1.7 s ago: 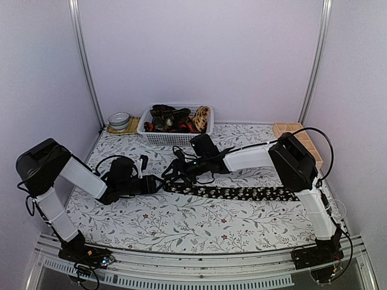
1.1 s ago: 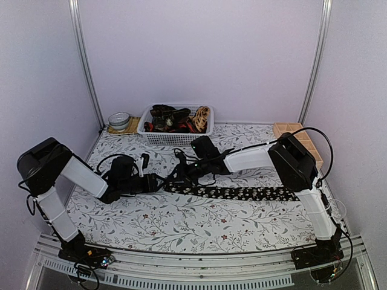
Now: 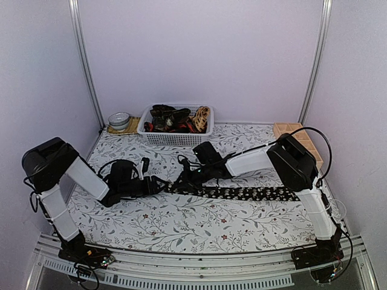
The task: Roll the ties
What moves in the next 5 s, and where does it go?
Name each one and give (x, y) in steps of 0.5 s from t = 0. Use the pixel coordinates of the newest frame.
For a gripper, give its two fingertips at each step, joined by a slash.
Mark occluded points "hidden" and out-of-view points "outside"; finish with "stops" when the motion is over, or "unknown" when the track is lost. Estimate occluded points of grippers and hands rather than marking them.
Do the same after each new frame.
robot's left gripper: (160, 187)/(168, 184) (166, 188)/(171, 185) (168, 187)/(168, 187) (161, 183)/(162, 183) (161, 179)/(162, 179) (167, 178)/(168, 178) (167, 177)/(168, 178) (173, 174)/(173, 174) (178, 180)/(179, 180) (182, 182)/(183, 182) (185, 184)/(188, 186)
robot's right gripper: (174, 188)/(176, 189) (174, 188)/(177, 189) (174, 188)/(177, 189) (177, 178)/(186, 183) (192, 181)/(202, 184) (195, 184)/(205, 186) (195, 183)/(205, 186) (197, 182)/(206, 187) (199, 181)/(207, 187) stops

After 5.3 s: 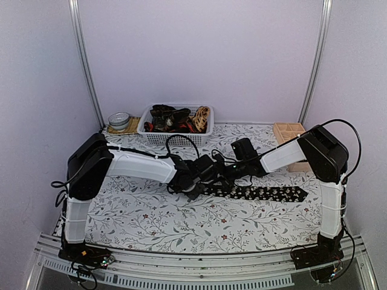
robot's left gripper: (186, 184)/(192, 188) (184, 177)/(193, 182) (175, 165)/(191, 172) (158, 166)/(173, 168) (161, 171)/(173, 171) (168, 174)/(177, 173) (170, 177)/(178, 177) (172, 178)/(179, 177) (174, 180)/(180, 179) (174, 181)/(181, 179) (163, 174)/(178, 176)
robot's right gripper: (200, 179)/(208, 186) (200, 179)/(208, 186) (199, 175)/(206, 183) (196, 174)/(204, 182) (183, 171)/(191, 178) (181, 169)/(189, 177) (181, 172)/(189, 179) (182, 176)/(189, 182) (183, 180)/(187, 184) (183, 184)/(185, 185) (183, 183)/(185, 185)

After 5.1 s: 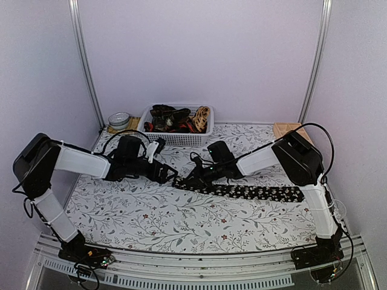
black floral tie: (242, 192) (242, 192) (242, 192) (242, 192) (242, 191) (242, 191) (242, 191) (242, 191) (241, 191) (235, 190) (222, 187)
robot's left gripper: (163, 167)/(177, 174) (172, 159)/(176, 179) (175, 172)/(173, 191) (177, 179)/(176, 188) (177, 182)/(177, 186) (176, 176)/(178, 191) (167, 183)/(176, 185) (174, 186)/(183, 182) (176, 186)/(178, 184) (170, 182)/(171, 182) (155, 172)/(156, 172)
robot's right gripper: (184, 183)/(185, 185) (184, 183)/(185, 185) (184, 183)/(186, 185) (184, 183)/(186, 185) (182, 181)/(186, 185) (184, 183)/(186, 185) (185, 183)/(186, 185) (185, 183)/(186, 185) (185, 183)/(186, 185) (190, 175)/(197, 181) (206, 172)/(215, 176)

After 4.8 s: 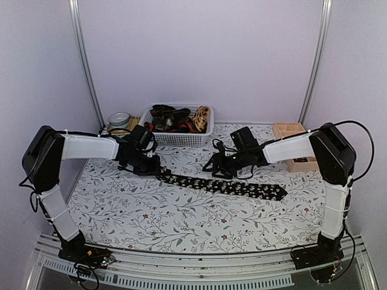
robot's left gripper: (158, 173)/(160, 173) (152, 172)/(153, 173) (155, 173)/(156, 174) (159, 173)/(160, 174) (161, 173)/(162, 174) (159, 173)/(160, 174) (164, 176)/(165, 177) (169, 177)/(173, 182) (173, 176)/(181, 183) (177, 164)/(188, 173) (146, 154)/(162, 154)
robot's right gripper: (203, 170)/(212, 175) (211, 178)/(221, 181) (211, 178)/(222, 181) (211, 178)/(221, 181) (211, 178)/(221, 181) (210, 177)/(220, 181) (210, 177)/(220, 181) (210, 176)/(221, 181) (211, 176)/(221, 180) (211, 176)/(222, 180) (205, 170)/(215, 174)

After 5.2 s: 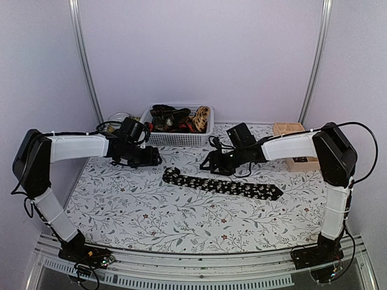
robot's left gripper: (147, 163)/(162, 161) (159, 167)/(171, 164) (161, 172)/(170, 169) (164, 171)/(171, 168) (164, 176)/(171, 173) (165, 178)/(171, 174) (166, 177)/(171, 172) (166, 177)/(171, 172) (167, 177)/(168, 175) (161, 172)/(163, 172) (165, 169)/(168, 170)
robot's right gripper: (200, 168)/(211, 172) (181, 164)/(189, 167) (177, 169)/(181, 172) (177, 174)/(180, 175) (177, 176)/(178, 177) (175, 176)/(176, 177) (175, 176)/(176, 177) (175, 176)/(176, 177) (173, 175)/(177, 178) (200, 169)/(209, 174) (214, 176)/(223, 180)

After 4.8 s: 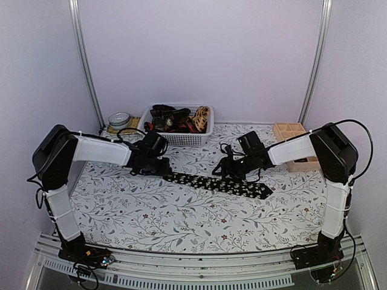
black floral tie: (216, 184) (219, 185) (219, 185) (219, 185) (222, 186) (223, 186) stops
robot's left gripper: (163, 170)/(166, 170) (167, 172)/(170, 173) (166, 172)/(168, 173) (168, 169)/(171, 171) (170, 175)/(172, 177) (174, 174)/(178, 178) (174, 174)/(182, 183) (175, 170)/(188, 183) (175, 162)/(195, 178) (147, 158)/(164, 159) (160, 169)/(172, 166)
robot's right gripper: (212, 173)/(222, 178) (214, 176)/(224, 180) (215, 176)/(225, 180) (216, 174)/(225, 179) (217, 172)/(226, 179) (217, 172)/(226, 179) (217, 171)/(226, 179) (216, 167)/(225, 175) (209, 163)/(218, 170) (184, 157)/(192, 163) (182, 169)/(187, 172)

